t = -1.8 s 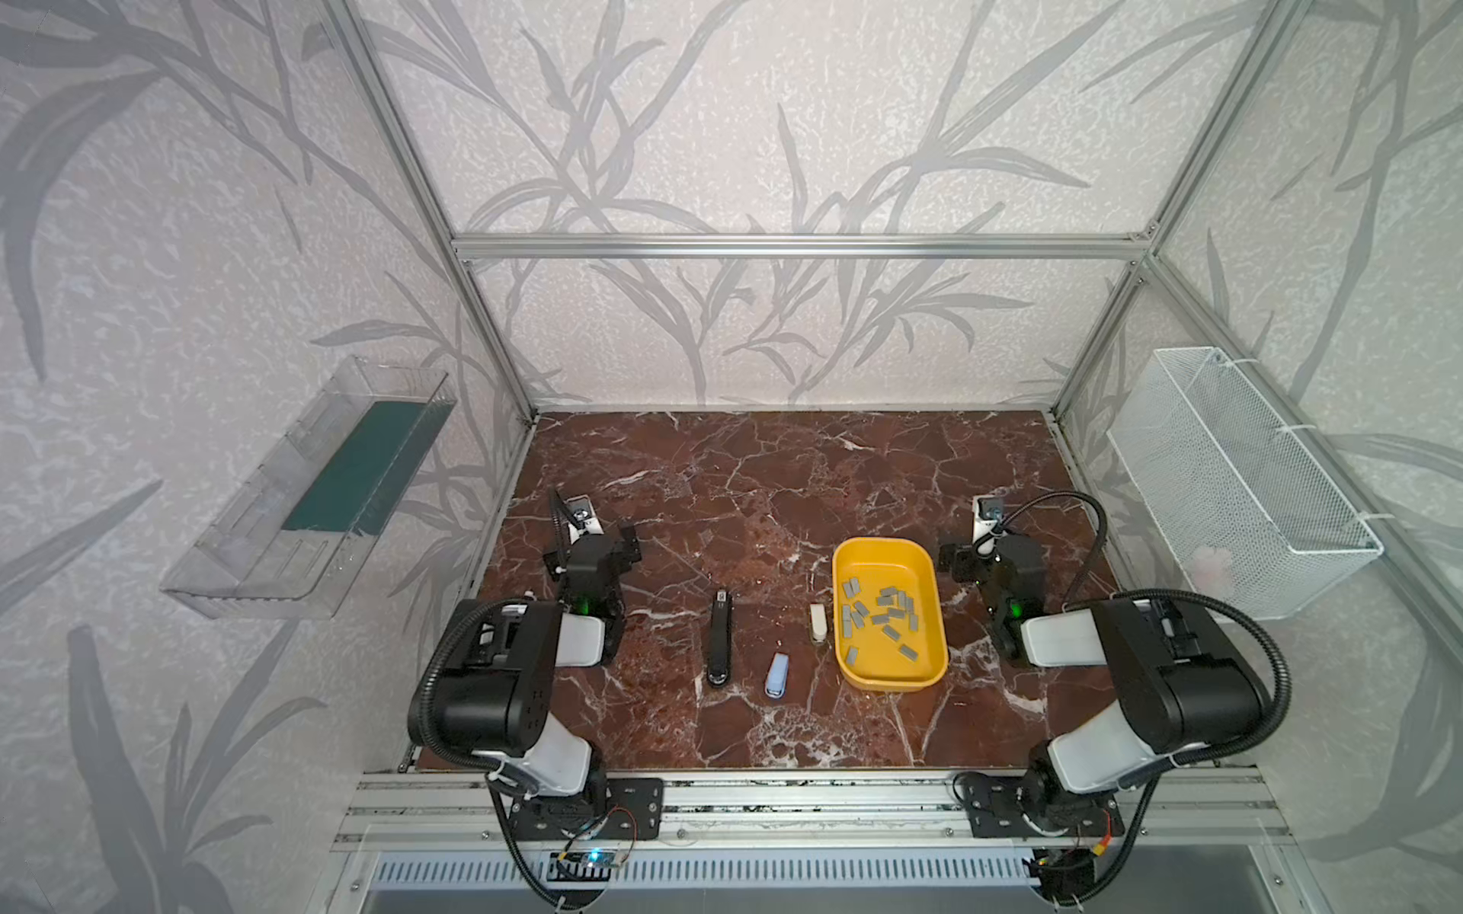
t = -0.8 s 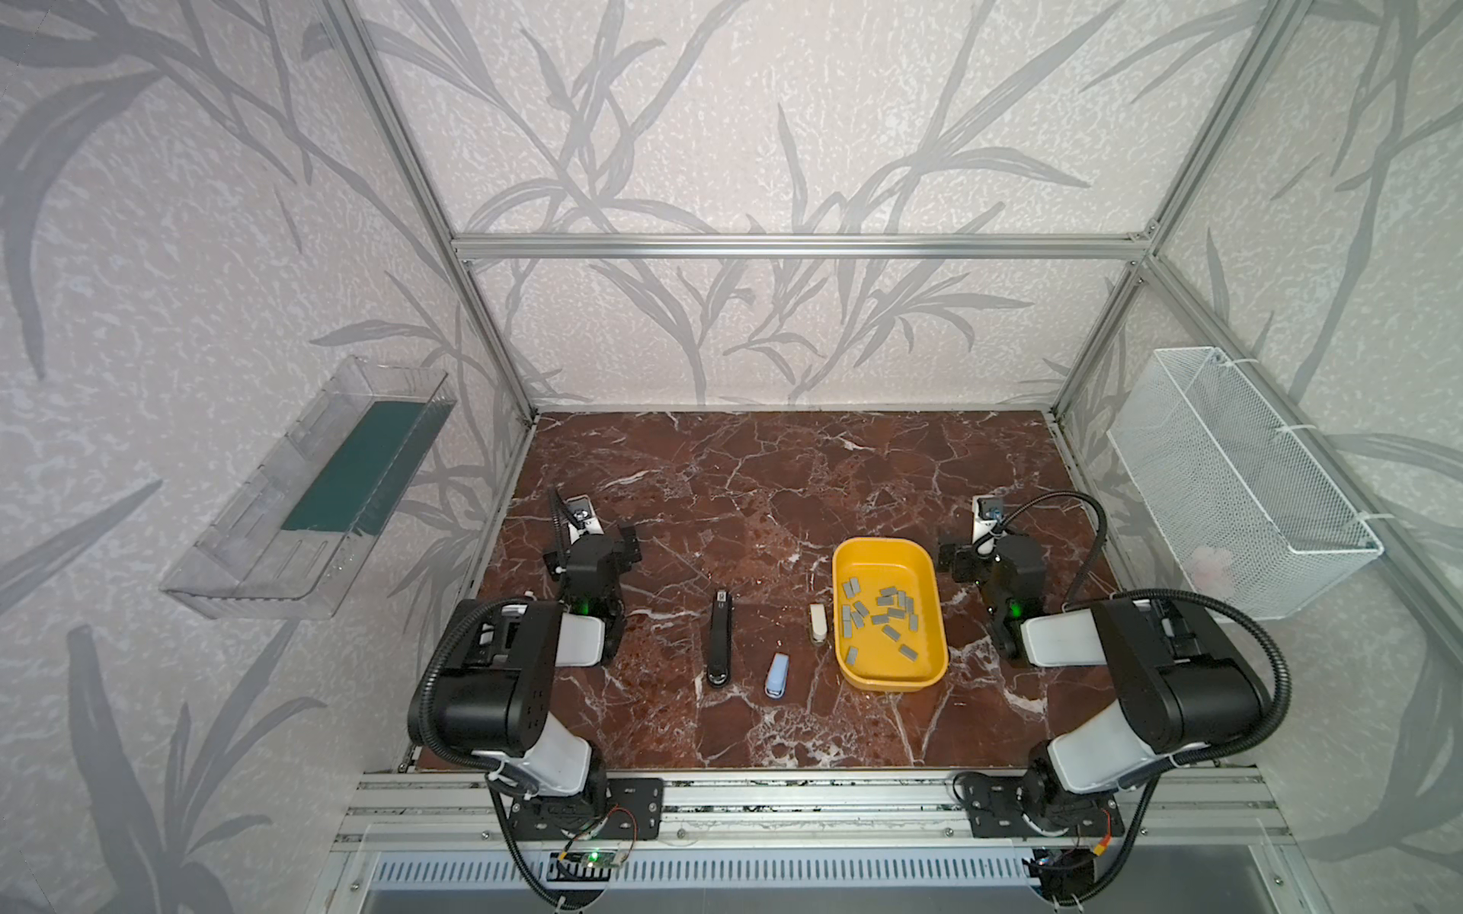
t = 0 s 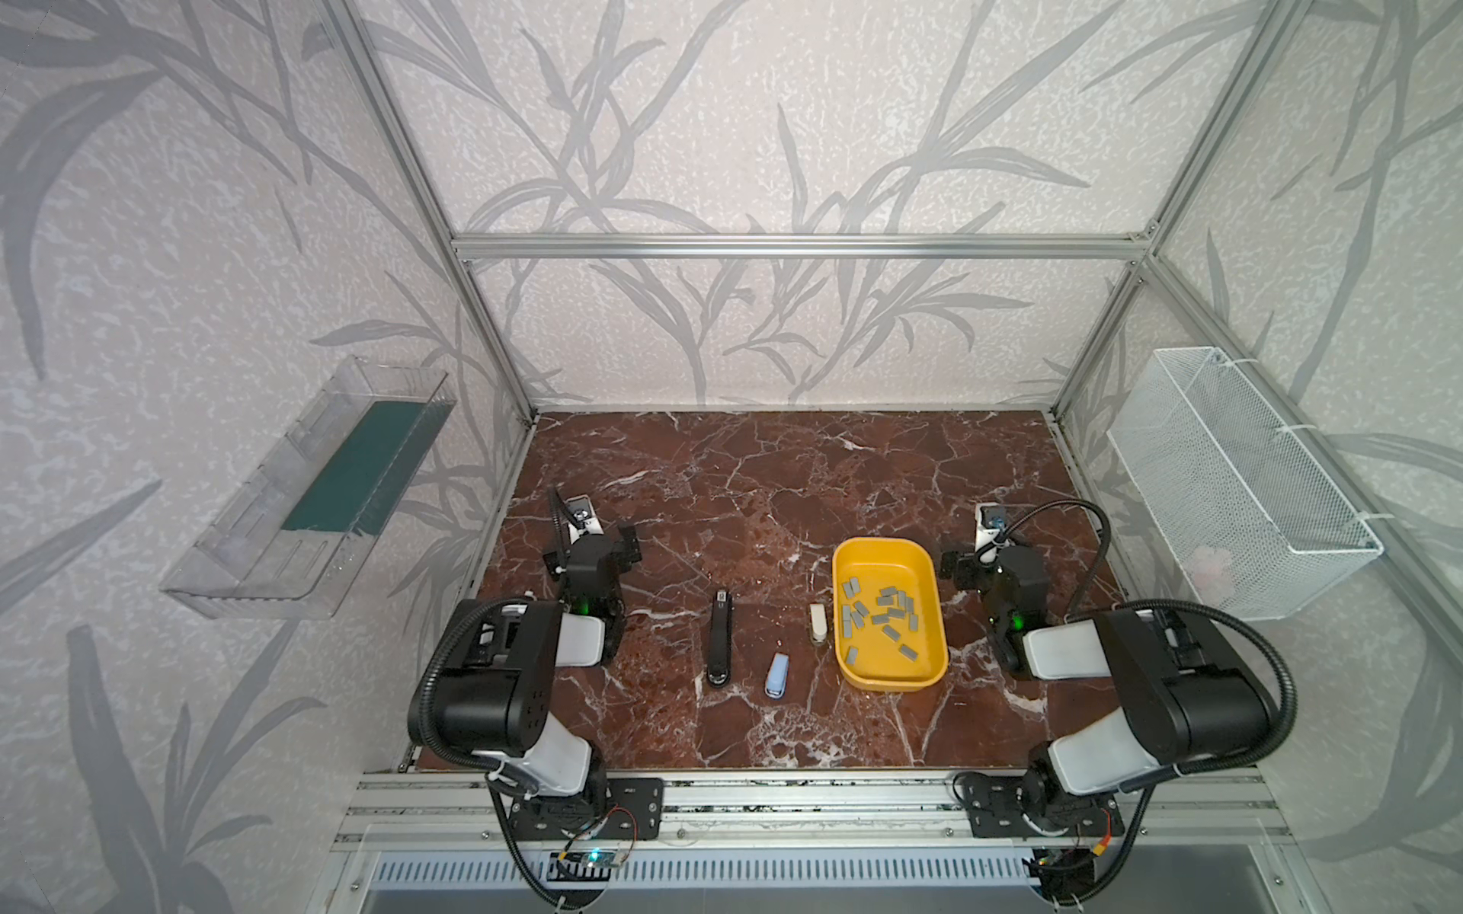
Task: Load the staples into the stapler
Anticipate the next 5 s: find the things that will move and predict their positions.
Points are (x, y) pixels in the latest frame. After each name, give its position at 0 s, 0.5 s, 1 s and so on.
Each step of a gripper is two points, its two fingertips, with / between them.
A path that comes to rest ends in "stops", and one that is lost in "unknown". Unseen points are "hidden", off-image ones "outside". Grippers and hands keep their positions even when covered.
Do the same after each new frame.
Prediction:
yellow tray of staples: (889, 612) (889, 612) (889, 612) (889, 612) (899, 601) (917, 580) stops
robot's left gripper: (561, 534)/(616, 521) (562, 533)/(618, 521) (545, 492)/(607, 472) (664, 467)/(711, 476) (738, 483)/(764, 513) (815, 542)/(814, 583) (806, 600)/(794, 631) (829, 618)/(811, 650) (835, 618)/(820, 643) stops
robot's right gripper: (943, 535)/(999, 531) (985, 478)/(1042, 491) (944, 510)/(972, 523) (790, 665)/(817, 644) (799, 670)/(829, 651) (847, 635)/(881, 626) (852, 608)/(890, 601) (867, 589)/(908, 584) (889, 586)/(932, 583) stops

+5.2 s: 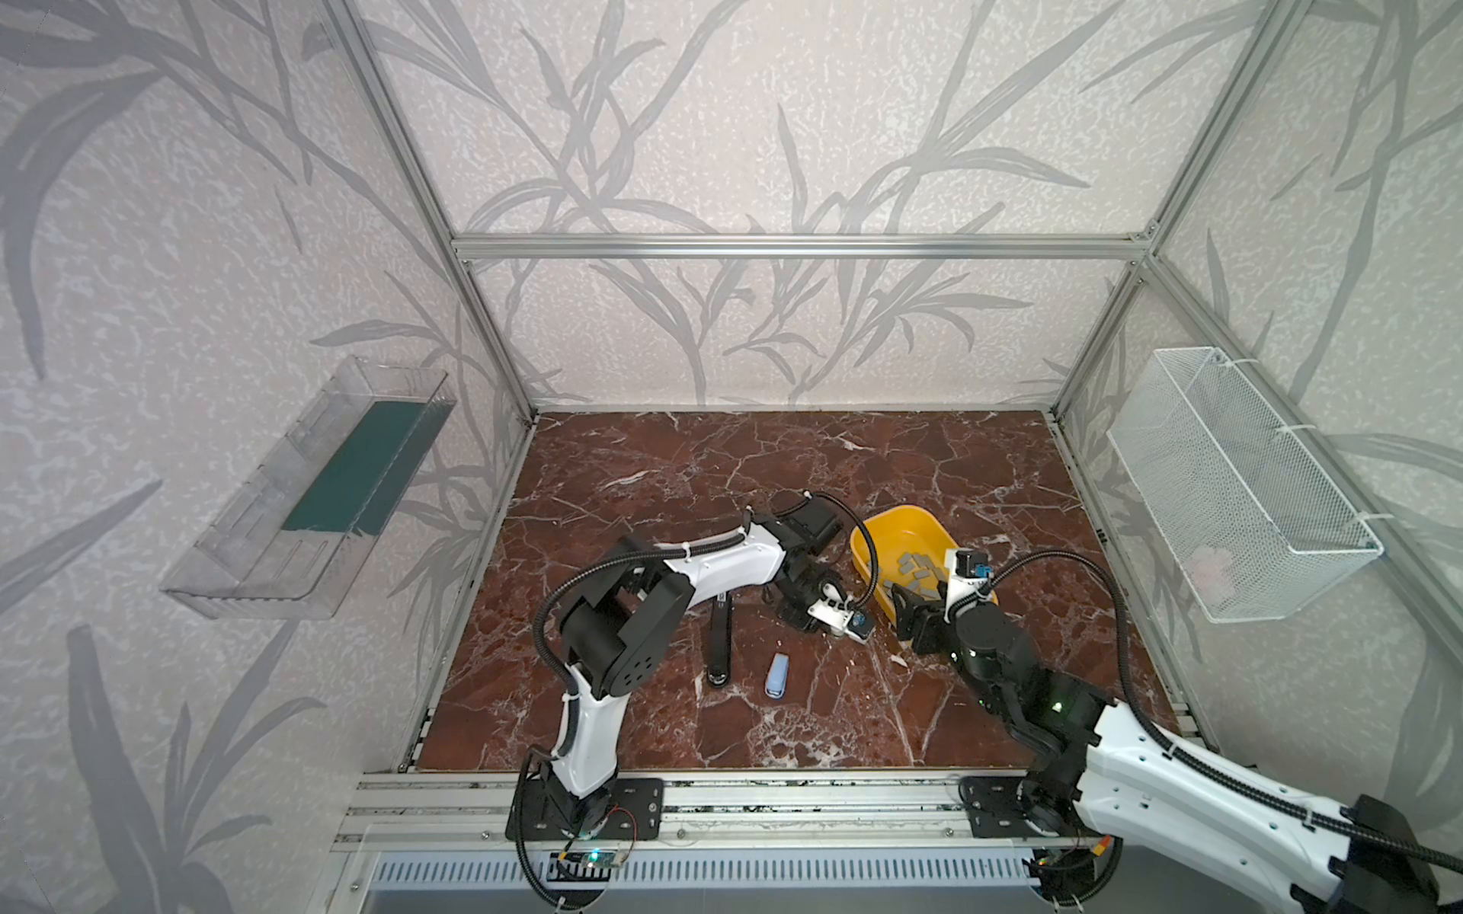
small cream stapler: hidden hidden (825, 587) (823, 579) (823, 580) (815, 579) (808, 577) (803, 572) (800, 582) (801, 601) (802, 608)
robot's left gripper: (837, 625)/(834, 630) (823, 604)/(819, 613) (815, 585)/(815, 596) (822, 580)/(823, 592) (826, 584)/(827, 595) (817, 584)/(819, 596) (828, 582)/(829, 594) (812, 565)/(814, 578) (811, 584)/(812, 597) (812, 604)/(812, 618) (812, 611)/(812, 625)
robot's right gripper: (895, 586)/(938, 584) (866, 591)/(898, 586) (848, 582)/(869, 577) (837, 588)/(854, 583) (837, 589)/(856, 584) (828, 585)/(843, 581) (829, 596)/(844, 593) (842, 599)/(864, 589) (814, 641)/(840, 587) (790, 639)/(808, 580) (785, 632)/(790, 607)

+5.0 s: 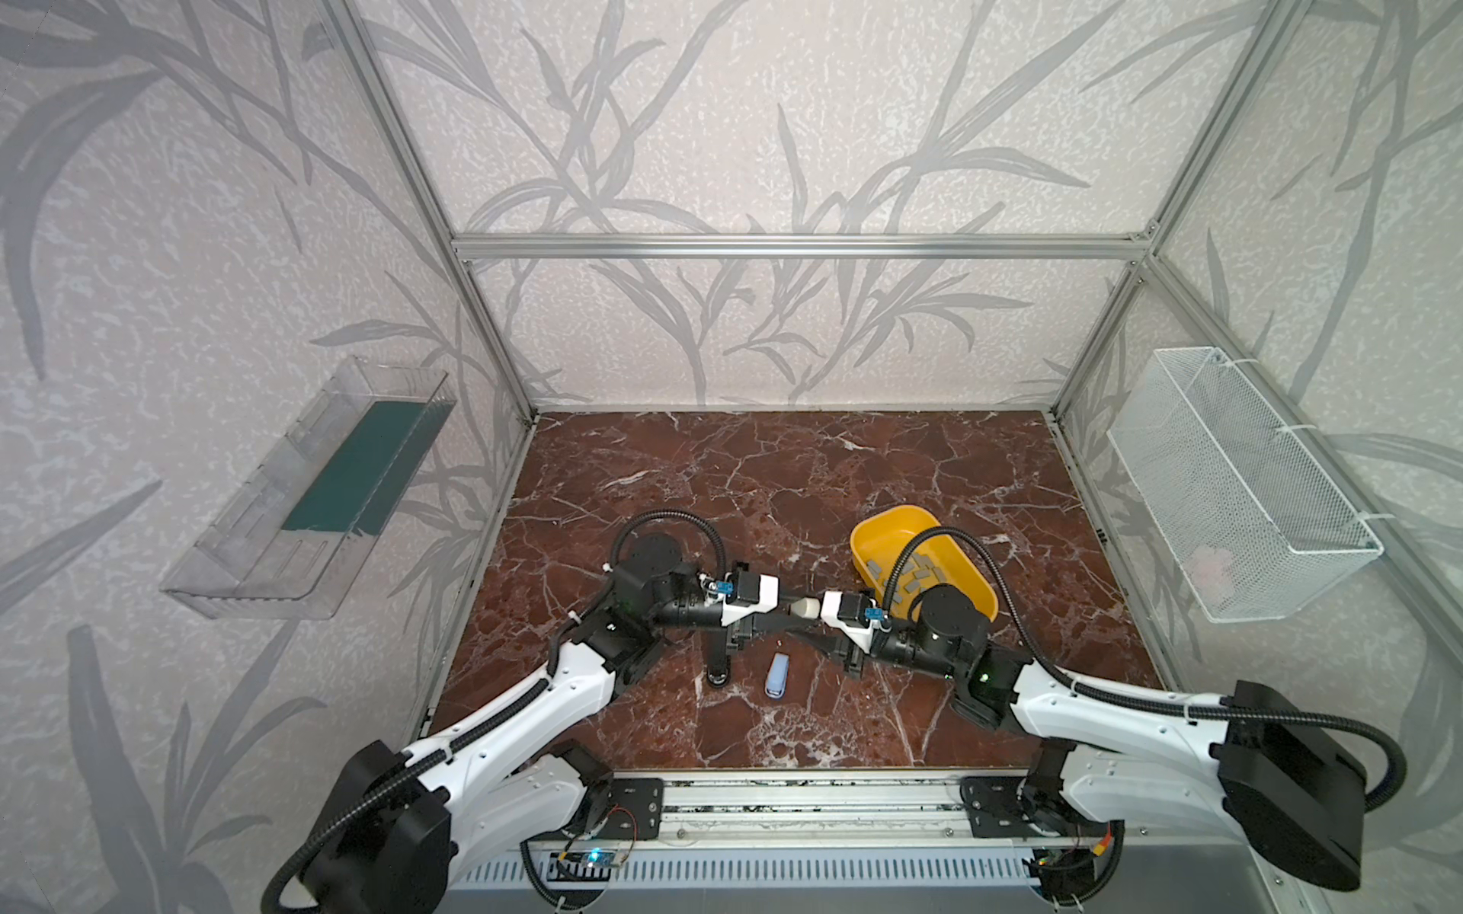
yellow tray of staples: (923, 574) (923, 574) (923, 574) (923, 574) (923, 574) (921, 578) (921, 579) (921, 578) (921, 569) (905, 546) (896, 546)
small cream stapler: (802, 608) (805, 610) (812, 601) (807, 578) hidden hidden hidden (821, 587) stops
robot's left gripper: (812, 611)/(812, 625) (814, 611)/(813, 624) (790, 556)/(806, 620) (683, 534)/(736, 573) (653, 537)/(714, 562) (711, 552)/(751, 597) (785, 489)/(792, 557) (694, 521)/(694, 582) (694, 509)/(698, 568) stops
robot's right gripper: (785, 632)/(791, 608) (783, 631)/(788, 607) (789, 615)/(796, 597) (795, 591)/(808, 581) (803, 600)/(816, 593) (804, 599)/(832, 585) (806, 524)/(848, 518) (808, 497)/(846, 497) (780, 509)/(820, 498) (759, 518)/(803, 500) (743, 525)/(788, 501)

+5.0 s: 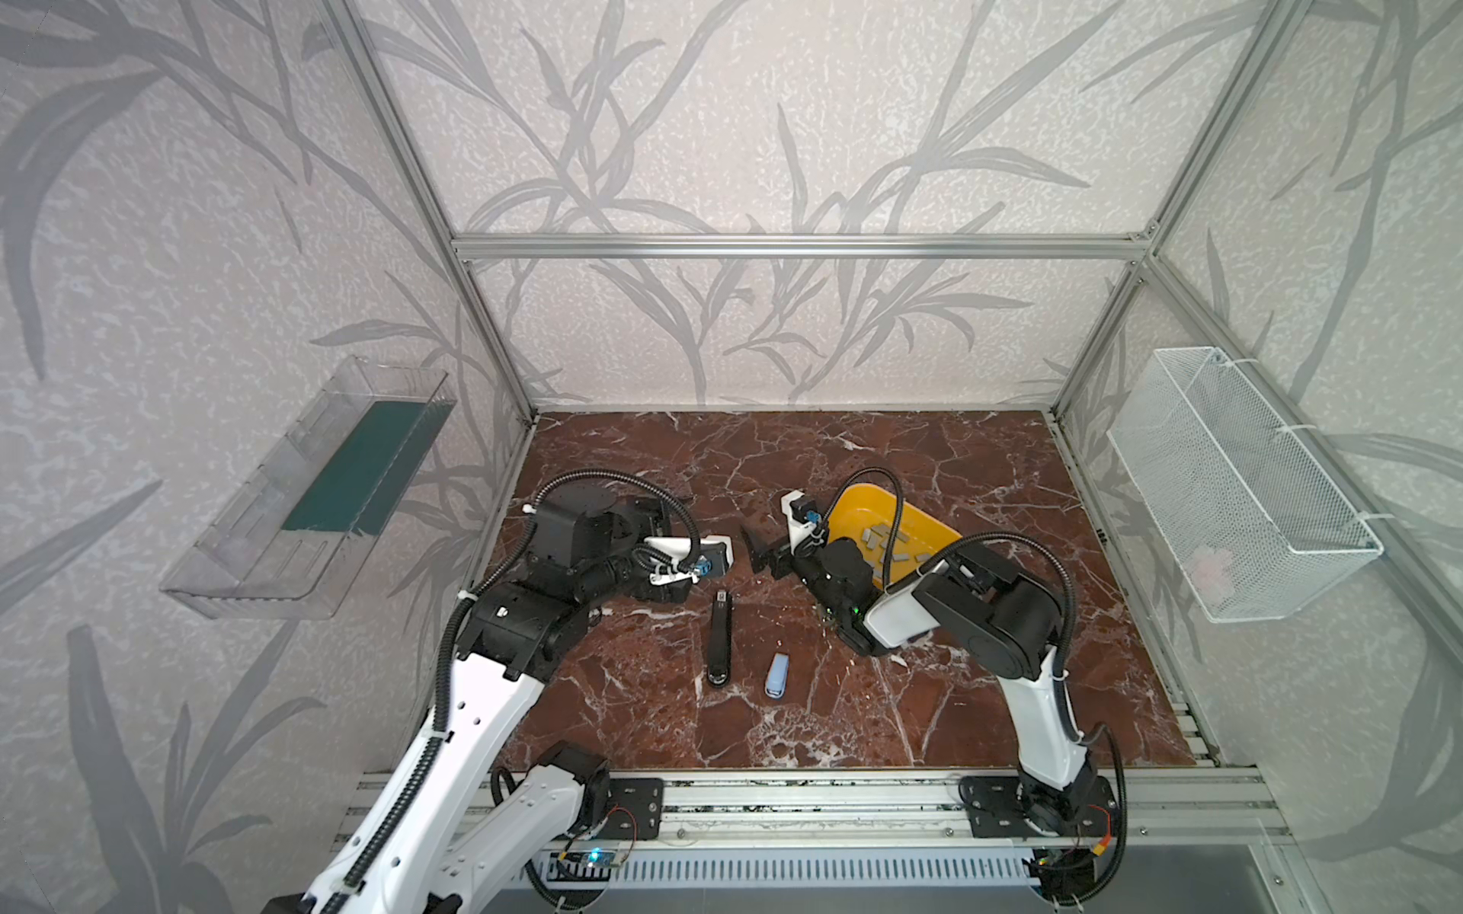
robot's left gripper: (693, 502)/(700, 563) (693, 502)/(700, 561) (700, 505)/(706, 565) (747, 551)/(738, 607) (774, 585)/(754, 635) (788, 629)/(759, 667) (786, 640)/(755, 673) (789, 654)/(757, 683) (791, 671)/(770, 687) (799, 669)/(773, 689) (803, 673)/(779, 691)
robot's right gripper: (743, 525)/(788, 501) (737, 525)/(783, 499) (749, 536)/(794, 509) (764, 518)/(814, 493) (785, 485)/(838, 471) (801, 479)/(853, 467) (792, 472)/(843, 461) (793, 476)/(844, 464) (801, 477)/(854, 464) stops

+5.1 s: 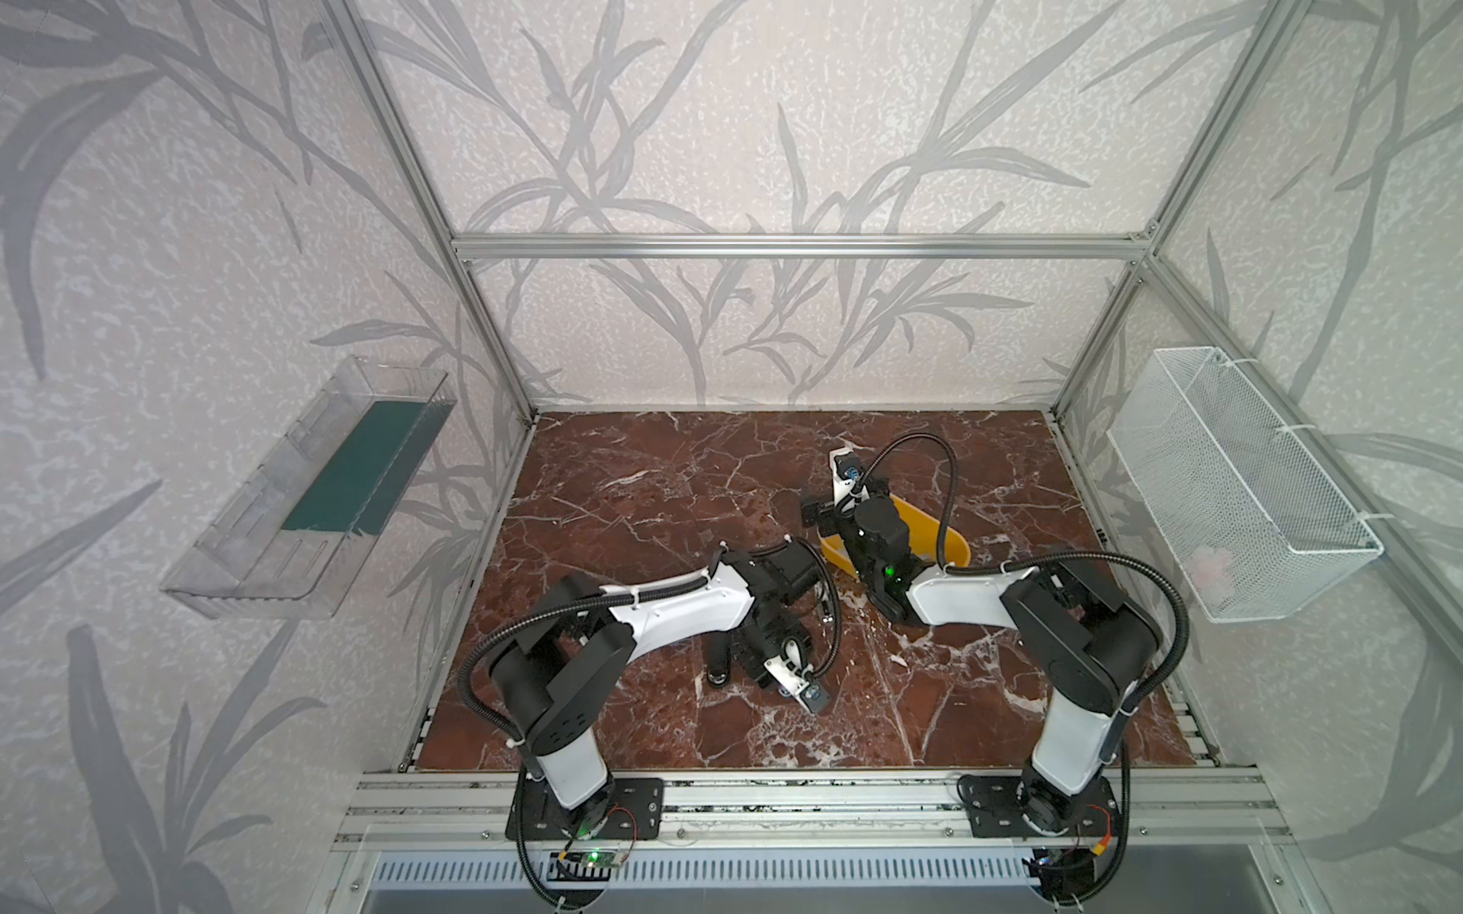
robot's left gripper: (803, 673)/(779, 692) (795, 682)/(784, 691) (779, 590)/(773, 602) (772, 518)/(774, 532) (776, 521)/(778, 535) (778, 532)/(778, 546) (777, 529)/(779, 543) (769, 522)/(772, 536) (765, 517)/(769, 531) (766, 510)/(769, 524) (777, 524)/(779, 538)
robot's right gripper: (803, 479)/(857, 465) (808, 482)/(862, 468) (843, 469)/(883, 463) (801, 519)/(823, 509) (782, 535)/(799, 527) (781, 529)/(797, 519) (778, 524)/(792, 517) (774, 514)/(787, 509) (790, 512)/(804, 506) (810, 516)/(817, 514) (815, 541)/(829, 518)

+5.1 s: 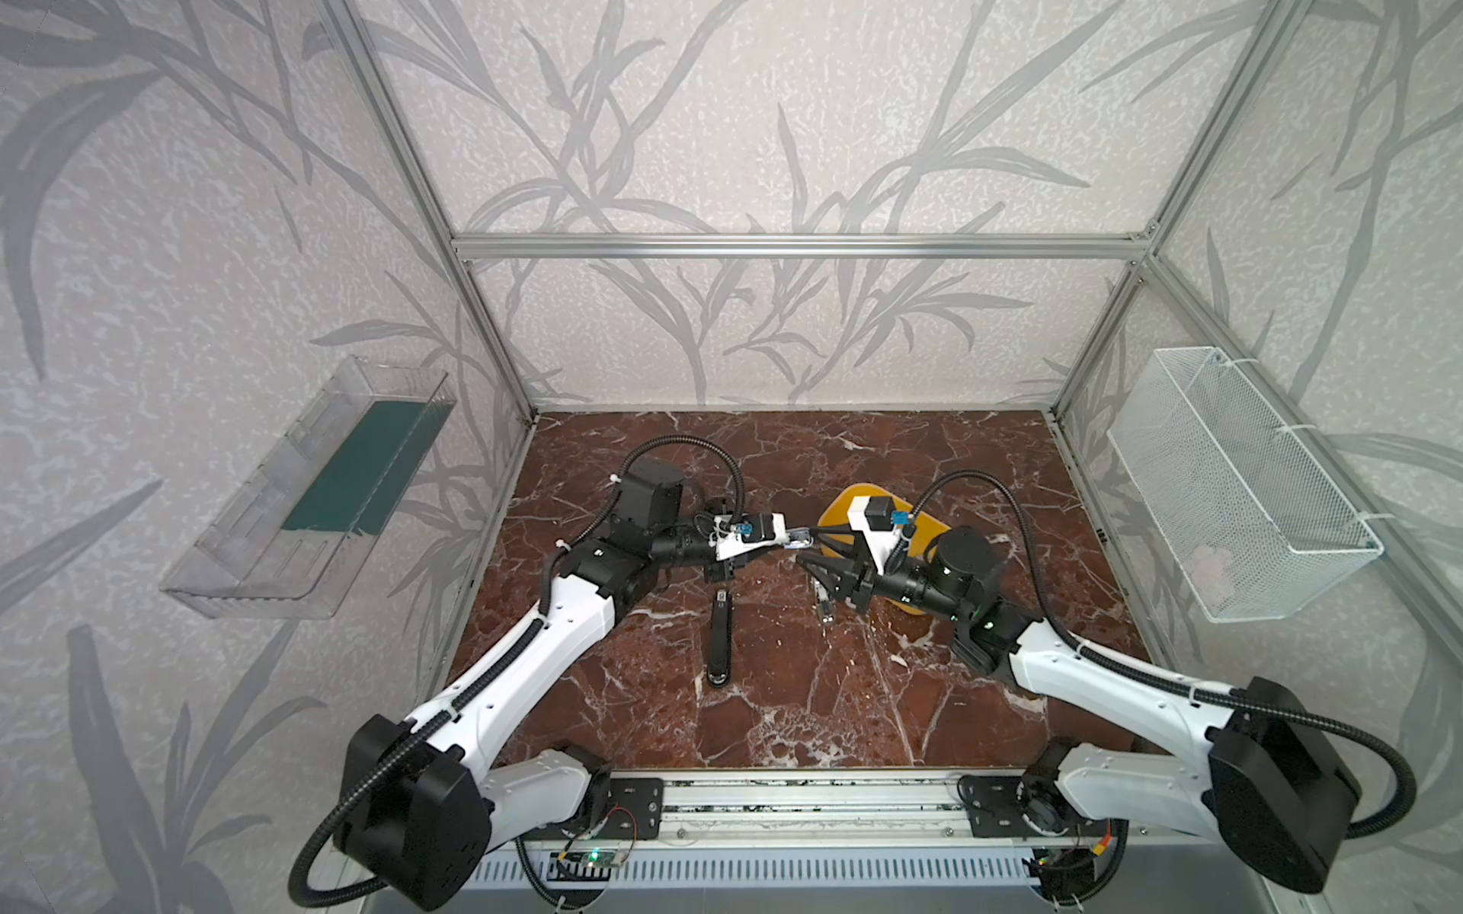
robot's left gripper: (782, 532)/(783, 547) (784, 531)/(786, 546) (780, 523)/(782, 538) (786, 535)/(787, 549) (782, 529)/(784, 544) (787, 517)/(790, 532) (794, 545)/(795, 561) (800, 569)/(798, 584) (800, 563)/(798, 579) (752, 487)/(772, 550) (665, 444)/(699, 490)
robot's right gripper: (799, 555)/(811, 531) (782, 550)/(793, 532) (798, 556)/(808, 540) (799, 532)/(801, 528) (790, 527)/(793, 524) (782, 543)/(791, 533) (791, 589)/(815, 538) (775, 586)/(790, 545) (772, 580)/(776, 563) (783, 551)/(791, 540) (776, 546)/(787, 539)

